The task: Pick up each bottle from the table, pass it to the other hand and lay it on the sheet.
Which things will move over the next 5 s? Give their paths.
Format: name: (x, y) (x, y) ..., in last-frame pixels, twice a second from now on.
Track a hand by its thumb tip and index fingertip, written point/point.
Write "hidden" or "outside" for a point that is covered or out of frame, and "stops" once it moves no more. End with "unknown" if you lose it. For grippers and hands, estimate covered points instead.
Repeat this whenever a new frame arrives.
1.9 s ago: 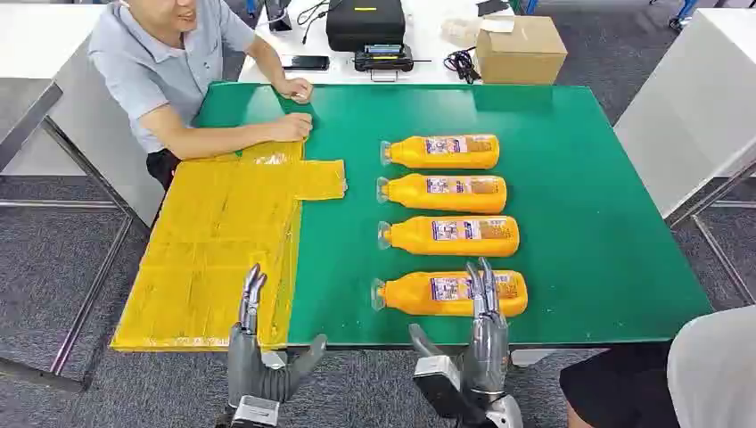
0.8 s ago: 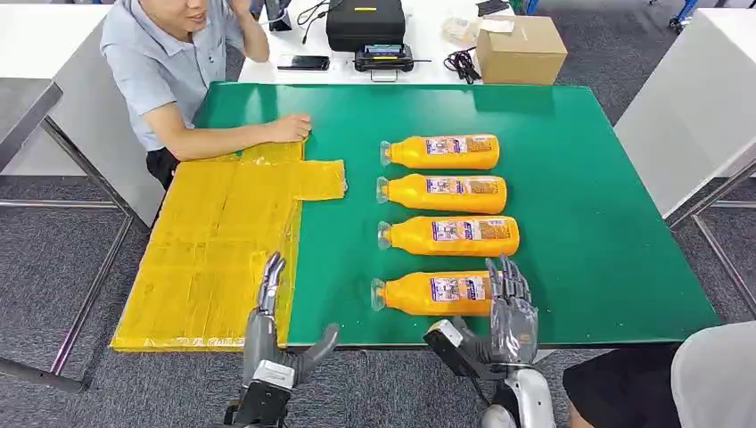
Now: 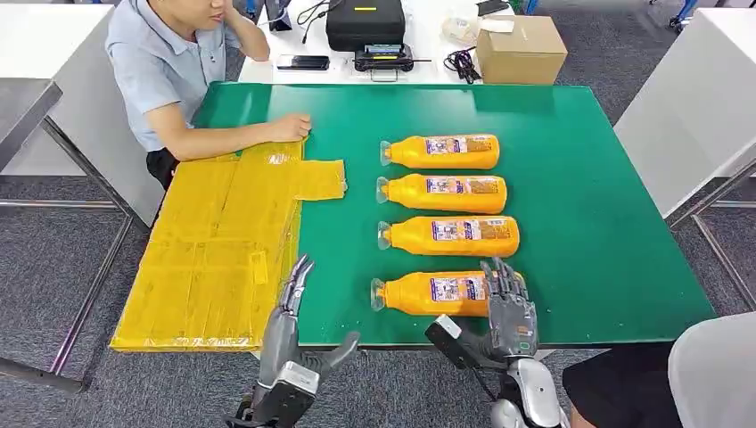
orange detergent bottle: (451, 293) (451, 293) (451, 293) (451, 293) (450, 290) (451, 281) (451, 276) (442, 282) (414, 285) (382, 272) (346, 278)
left robot hand: (356, 335)/(306, 257) (365, 341)/(323, 258) (366, 341)/(324, 257) (367, 341)/(328, 257) (370, 344)/(331, 258) (374, 347)/(336, 259) (372, 345)/(332, 259) (353, 329)/(305, 258) (341, 325)/(300, 271) (358, 330)/(318, 268) (361, 320)/(320, 264)
right robot hand: (458, 320)/(483, 262) (458, 323)/(478, 265) (460, 324)/(475, 263) (462, 324)/(476, 262) (467, 320)/(481, 255) (473, 310)/(483, 259) (475, 307)/(488, 260) (471, 315)/(480, 268) (448, 322)/(450, 271) (415, 311)/(414, 258) (384, 312)/(377, 259)
human hand on the left: (307, 116)/(311, 123) (307, 116)/(311, 123) (307, 116)/(311, 123) (307, 116)/(311, 123) (197, 44)/(185, 42) (192, 42)/(180, 40) (297, 107)/(302, 113) stops
human hand on the right: (221, 13)/(221, 2) (221, 15)/(221, 4) (218, 17)/(220, 4) (215, 15)/(218, 3) (221, 80)/(226, 84) (233, 104)/(243, 106) (287, 63)/(305, 53) (304, 74)/(321, 63) (304, 72)/(321, 60) (304, 70)/(321, 56) (307, 60)/(321, 51)

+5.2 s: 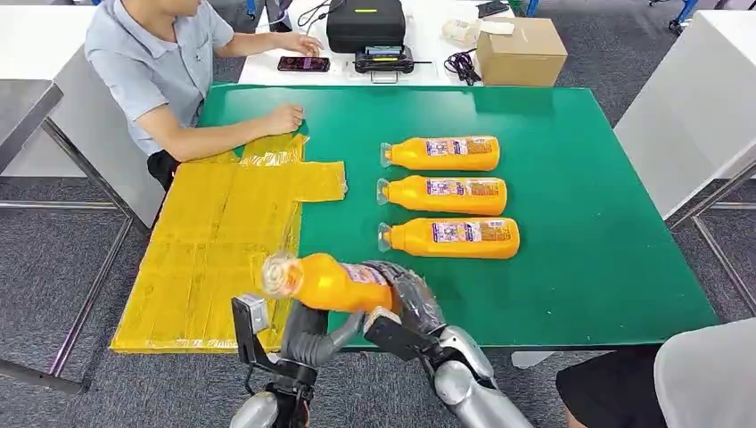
orange detergent bottle: (331, 285) (323, 281) (321, 278) (321, 277) (314, 277) (259, 281) (208, 272) (212, 265) (219, 262) (223, 257) (221, 252)
left robot hand: (359, 312)/(317, 261) (353, 298)/(314, 244) (348, 290)/(324, 248) (350, 290)/(324, 249) (334, 297)/(312, 249) (275, 307)/(268, 254) (235, 298)/(236, 253) (237, 289)/(238, 246) (243, 283)/(245, 240) (249, 276)/(251, 232) (270, 284)/(280, 223)
right robot hand: (372, 316)/(363, 264) (360, 316)/(354, 264) (356, 317)/(351, 261) (352, 324)/(350, 260) (366, 336)/(377, 267) (399, 345)/(424, 284) (399, 347)/(427, 281) (395, 328)/(431, 253) (395, 315)/(436, 235) (395, 313)/(436, 232) (398, 316)/(443, 236)
human hand on the right: (308, 53)/(321, 48) (306, 60)/(319, 53) (305, 69)/(320, 51) (302, 68)/(320, 51) (299, 61)/(316, 49) (299, 51)/(309, 49) (300, 56)/(312, 53) (305, 58)/(317, 55) stops

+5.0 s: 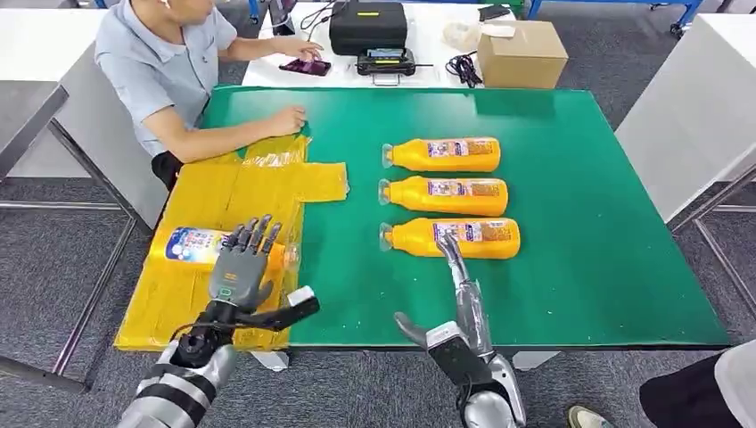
orange detergent bottle: (451, 236) (451, 236) (451, 236) (451, 236) (452, 247) (454, 263) (456, 280) stops
left robot hand: (270, 284)/(280, 223) (300, 279)/(313, 219) (330, 296)/(254, 218) (288, 297)/(189, 223) (269, 296)/(161, 223) (266, 292)/(157, 221) (262, 288)/(153, 219) (313, 275)/(225, 199) (369, 267)/(303, 181) (386, 281)/(328, 195) (392, 292)/(345, 206)
right robot hand: (398, 316)/(443, 236) (399, 314)/(446, 235) (432, 311)/(506, 246) (424, 303)/(501, 237) (419, 300)/(498, 230) (417, 298)/(496, 226) (414, 297)/(494, 222) (431, 304)/(498, 234) (456, 314)/(502, 250) (487, 320)/(498, 257) (497, 312)/(500, 248)
human hand on the left: (301, 108)/(306, 115) (300, 106)/(305, 114) (299, 105)/(304, 112) (299, 105)/(304, 112) (320, 140)/(325, 151) (355, 198)/(360, 216) (390, 256)/(396, 281) (340, 184)/(347, 199) (283, 100)/(290, 105) (280, 101)/(286, 108) (272, 121)/(276, 131)
human hand on the right: (310, 59)/(321, 56) (301, 67)/(323, 53) (298, 66)/(320, 53) (276, 81)/(296, 79) (254, 96)/(271, 99) (233, 111)/(245, 117) (212, 127)/(219, 135) (198, 129)/(204, 140) (187, 126)/(192, 141) (177, 122)/(184, 138) (178, 124)/(185, 139)

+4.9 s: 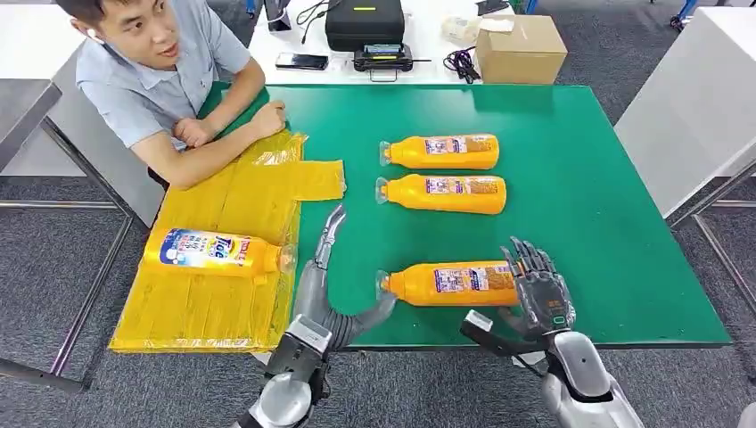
orange detergent bottle: (219, 253) (217, 251) (242, 170) (253, 140) stops
orange detergent bottle: (456, 284) (456, 284) (456, 283) (455, 279) (456, 281) (458, 270) (459, 262) (460, 258) (455, 253) (430, 243) (431, 229)
left robot hand: (390, 291)/(343, 206) (400, 297)/(354, 207) (414, 305)/(372, 211) (424, 309)/(385, 213) (429, 313)/(394, 214) (436, 318)/(404, 218) (441, 320)/(409, 220) (443, 320)/(411, 220) (439, 311)/(401, 214) (410, 277)/(350, 190) (378, 267)/(319, 198)
right robot hand: (499, 311)/(503, 247) (492, 317)/(489, 252) (490, 319)/(485, 256) (491, 307)/(486, 240) (490, 309)/(479, 243) (487, 303)/(480, 246) (487, 299)/(484, 246) (487, 296)/(487, 247) (482, 294)/(485, 247) (462, 297)/(464, 242) (456, 290)/(467, 229)
human hand on the left: (280, 103)/(286, 110) (238, 194)/(239, 215) (243, 153)/(240, 173) (280, 88)/(284, 96) (307, 79)/(313, 85) (313, 82)/(318, 87) (312, 83)/(317, 89) (311, 84)/(316, 90) (311, 84)/(316, 90) (313, 80)/(317, 86) (311, 77)/(315, 83)
human hand on the right: (178, 124)/(185, 140) (175, 122)/(181, 138) (167, 103)/(172, 117) (234, 71)/(244, 78) (249, 76)/(259, 81) (249, 82)/(260, 88) stops

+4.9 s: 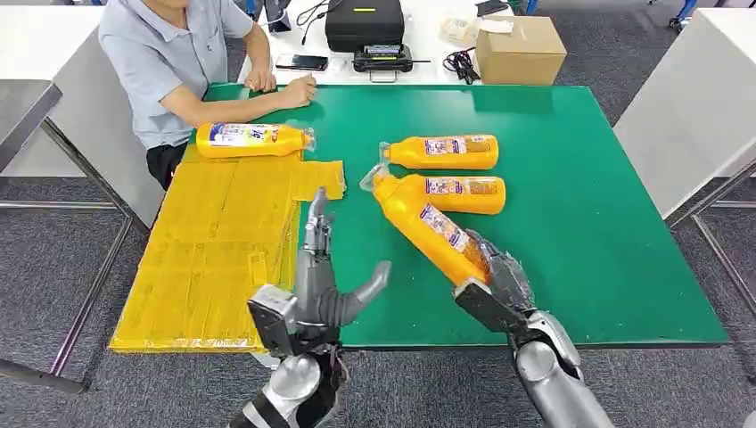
orange detergent bottle: (431, 232) (423, 222) (386, 233) (353, 248) (343, 251) (333, 253) (329, 261) (326, 262) (317, 258) (290, 252) (261, 248)
left robot hand: (386, 264)/(323, 189) (354, 278)/(309, 224) (352, 271)/(309, 217) (356, 267)/(311, 215) (352, 264)/(319, 210) (348, 261)/(326, 204) (346, 267)/(331, 213) (348, 270)/(332, 222) (338, 274)/(333, 224) (306, 275)/(318, 225) (287, 266)/(292, 226)
right robot hand: (457, 291)/(467, 231) (445, 289)/(461, 225) (417, 299)/(427, 228) (397, 310)/(398, 238) (389, 312)/(389, 240) (381, 315)/(380, 243) (377, 322)/(377, 246) (380, 329)/(383, 249) (398, 326)/(407, 248) (418, 318)/(433, 244) (414, 316)/(431, 242)
human hand on the left: (311, 77)/(315, 83) (309, 72)/(314, 78) (304, 51)/(311, 59) (310, 46)/(314, 57) (303, 46)/(311, 55) (297, 46)/(308, 54) (295, 46)/(305, 55) (297, 46)/(304, 57) (301, 46)/(309, 57) (307, 47)/(314, 55) (305, 51)/(313, 57)
human hand on the right: (247, 84)/(257, 90) (244, 83)/(254, 88) (231, 75)/(239, 82) (217, 66)/(224, 77) (214, 69)/(221, 79) stops

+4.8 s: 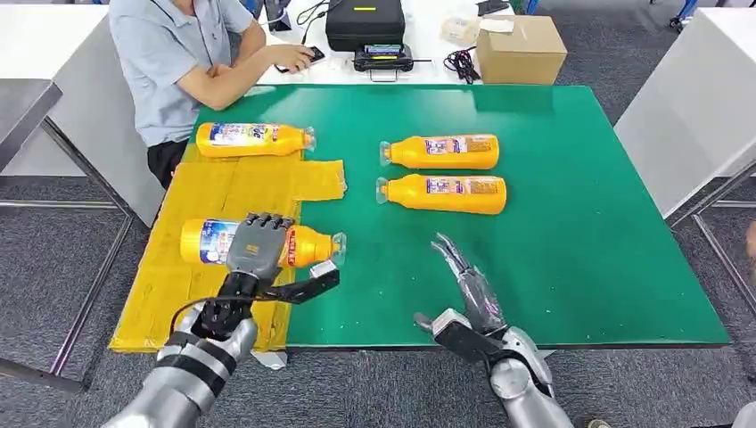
orange detergent bottle: (260, 244) (263, 255) (263, 258) (263, 258) (264, 255) (266, 256) (268, 259) stops
orange detergent bottle: (444, 194) (444, 194) (444, 194) (444, 194) (444, 194) (444, 194) (444, 194) (444, 194) (448, 218) (452, 243) (455, 260)
left robot hand: (287, 262)/(292, 221) (288, 271)/(292, 234) (288, 273)/(291, 236) (288, 273)/(291, 235) (290, 271)/(294, 228) (300, 268)/(309, 225) (317, 265)/(332, 227) (333, 262)/(354, 228) (341, 277)/(331, 225) (349, 291)/(307, 222) (354, 298)/(293, 220)
right robot hand: (416, 317)/(432, 242) (412, 315)/(428, 240) (410, 314)/(427, 240) (409, 313)/(425, 241) (410, 310)/(427, 238) (414, 311)/(433, 240) (421, 316)/(441, 245) (428, 320)/(449, 251) (443, 317)/(476, 256) (458, 314)/(502, 261) (468, 314)/(520, 262)
human hand on the left: (306, 47)/(314, 54) (304, 57)/(312, 61) (263, 38)/(264, 38) (213, 11)/(203, 7) (194, 5)/(181, 1) (218, 14)/(210, 11) (266, 29)/(267, 28) (314, 45)/(324, 45) (347, 119)/(356, 125) (381, 193)/(389, 206) (383, 232)/(390, 256)
human hand on the right: (210, 70)/(217, 79) (212, 74)/(220, 82) (217, 76)/(225, 84) (223, 78)/(229, 86) (233, 30)/(238, 29) (234, 5)/(239, 0) (229, 4)/(235, 0) (224, 4)/(230, 0) (229, 42)/(239, 43) (234, 81)/(247, 86) (237, 104)/(251, 112)
second person's hand: (754, 227)/(748, 240) (712, 233)/(701, 253) (695, 244)/(684, 265) (684, 255)/(674, 278) (684, 259)/(675, 282) outside outside outside outside outside outside

